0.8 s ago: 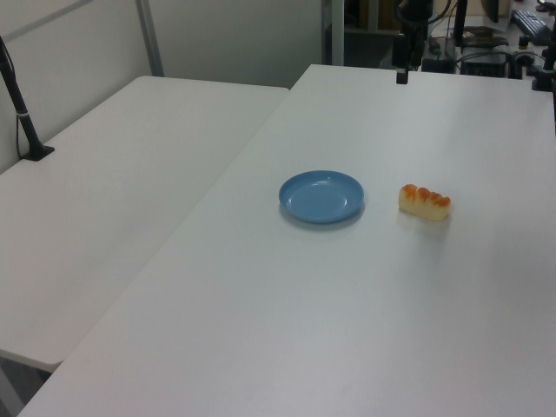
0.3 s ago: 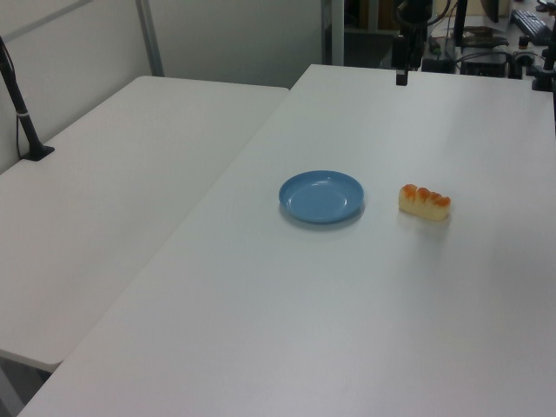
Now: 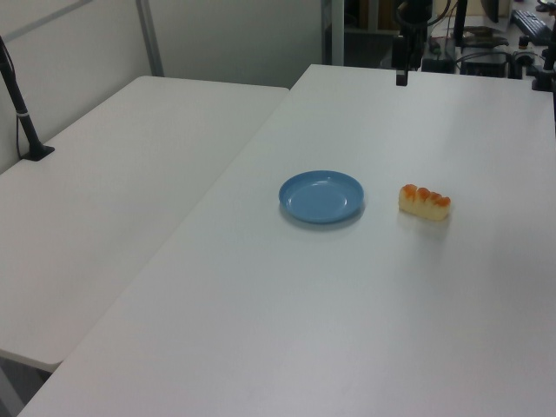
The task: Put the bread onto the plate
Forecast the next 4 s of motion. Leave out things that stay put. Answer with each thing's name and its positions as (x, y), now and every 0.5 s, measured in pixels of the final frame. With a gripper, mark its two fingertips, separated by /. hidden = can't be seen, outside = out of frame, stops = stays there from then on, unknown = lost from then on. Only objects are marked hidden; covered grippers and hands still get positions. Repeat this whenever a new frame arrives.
bread roll: (424, 202) (424, 202) (424, 202) (424, 200) (409, 166) (362, 145) (326, 174) (318, 191) (318, 191)
gripper: (415, 69)/(402, 86) (423, 94)/(413, 112) (435, 163)/(428, 186) (429, 196)/(421, 219) (421, 171)/(418, 179) (360, 144)/(356, 152) (326, 176)/(320, 187) (325, 173)/(312, 194) (377, 87)/(362, 104)

